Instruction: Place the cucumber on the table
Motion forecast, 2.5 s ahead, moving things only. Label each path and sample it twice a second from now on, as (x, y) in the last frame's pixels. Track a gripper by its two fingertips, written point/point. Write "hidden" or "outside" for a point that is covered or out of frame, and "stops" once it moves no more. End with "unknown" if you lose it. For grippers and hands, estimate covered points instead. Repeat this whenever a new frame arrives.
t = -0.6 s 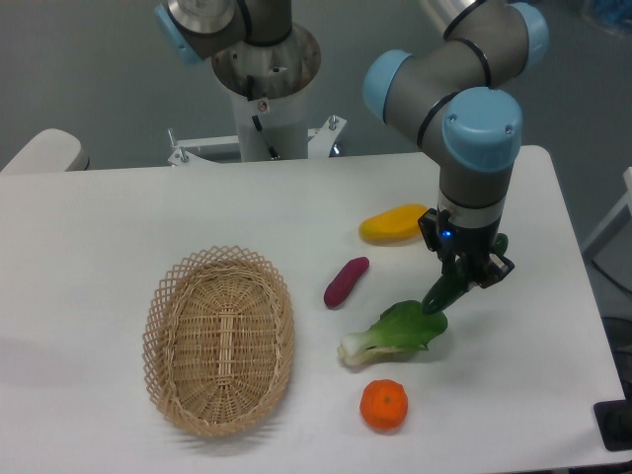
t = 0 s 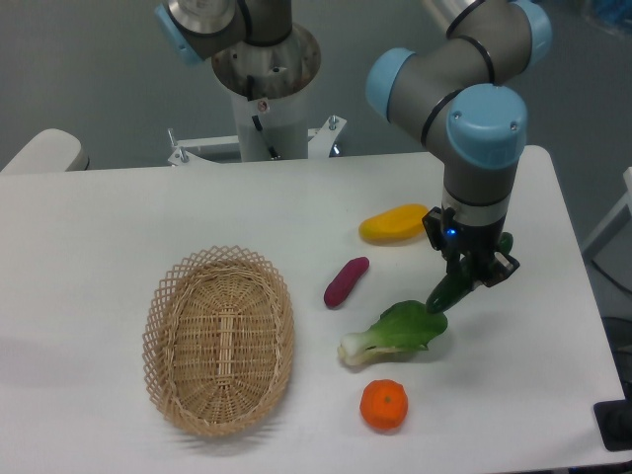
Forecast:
green cucumber: (469, 274) (486, 263) (491, 269) (487, 266) (471, 252) (456, 238)
gripper: (470, 284)/(455, 273) (488, 270)/(474, 259) (501, 278)/(489, 267) (489, 281)/(478, 268) (513, 295)/(479, 258) (551, 293)/(512, 254)

